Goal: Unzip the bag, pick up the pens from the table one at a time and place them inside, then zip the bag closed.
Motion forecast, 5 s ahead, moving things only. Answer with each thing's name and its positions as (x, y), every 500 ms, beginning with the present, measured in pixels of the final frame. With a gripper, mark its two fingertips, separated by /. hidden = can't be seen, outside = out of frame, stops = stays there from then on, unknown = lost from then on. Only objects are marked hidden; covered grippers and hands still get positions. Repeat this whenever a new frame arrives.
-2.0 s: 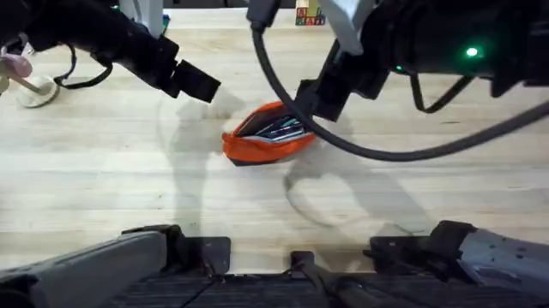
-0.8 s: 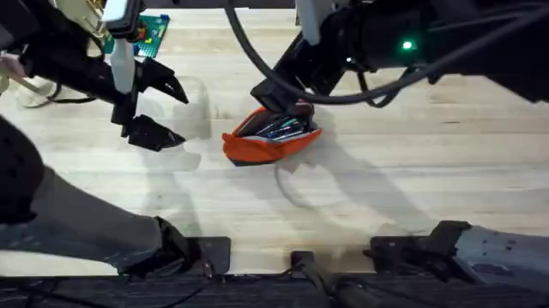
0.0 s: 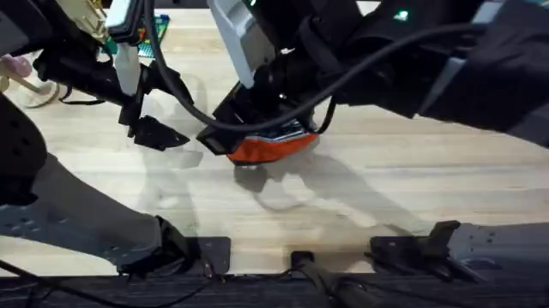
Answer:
left gripper: (193, 104)/(190, 140) (193, 104)/(190, 140) (193, 104)/(190, 139) (193, 104)/(190, 139) (194, 104)/(190, 140) (202, 103)/(198, 140) (217, 101)/(212, 138) (231, 99)/(225, 137) (234, 101)/(229, 131) (235, 104)/(231, 124) (235, 108)/(232, 116)
right gripper: (208, 148)/(250, 145) (206, 162)/(247, 151) (205, 175)/(243, 157) (215, 164)/(236, 154) (221, 151)/(230, 147) (223, 139)/(229, 137) (223, 129)/(230, 127) (224, 118)/(231, 117) (243, 104)/(251, 104) (267, 88)/(275, 90) (292, 73)/(300, 75)

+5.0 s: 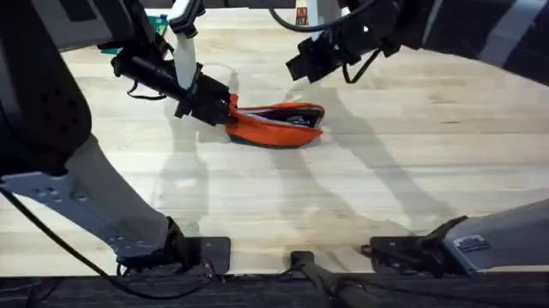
left gripper: (235, 108)/(232, 116) (235, 108)/(232, 116) (237, 107)/(233, 121) (240, 104)/(234, 134) (215, 81)/(213, 113) (166, 62)/(169, 101) (158, 62)/(163, 102) stops
right gripper: (292, 73)/(300, 75) (268, 78)/(297, 72) (252, 82)/(294, 71) (249, 85)/(292, 73) (246, 83)/(290, 71) (229, 75)/(273, 68) (200, 109)/(241, 103) (194, 120)/(233, 112) (208, 121)/(233, 113) (219, 115)/(231, 112) (225, 108)/(231, 107)

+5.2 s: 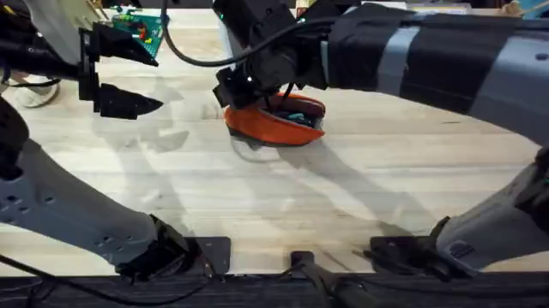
orange zippered pencil bag: (275, 119) (276, 117) (276, 117) (277, 117) (277, 118) (278, 118) (281, 113) (285, 109) (278, 114) stops
left gripper: (158, 65)/(163, 104) (195, 71)/(193, 107) (222, 85)/(216, 113) (236, 90)/(229, 119) (241, 96)/(236, 114) (244, 101)/(242, 108) (248, 98)/(246, 105) (251, 95)/(250, 103) (243, 98)/(241, 106) stops
right gripper: (226, 105)/(232, 104) (228, 102)/(234, 101) (228, 102)/(234, 101) (230, 101)/(236, 100) (232, 101)/(238, 100) (243, 100)/(249, 100) (289, 98)/(295, 98) (336, 95)/(341, 97) (376, 109)/(381, 110) (390, 100)/(396, 103) (390, 73)/(441, 86)

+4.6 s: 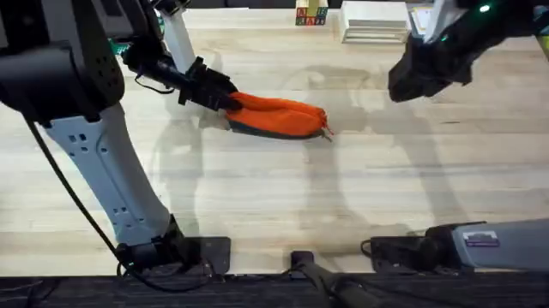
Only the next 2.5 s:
left gripper: (241, 98)/(239, 107) (242, 97)/(239, 109) (246, 87)/(239, 114) (239, 62)/(234, 93) (207, 27)/(207, 68) (190, 18)/(192, 64)
right gripper: (391, 98)/(398, 100) (391, 73)/(441, 86) (392, 72)/(443, 86) (392, 72)/(443, 86) (393, 68)/(444, 81) (393, 62)/(445, 75)

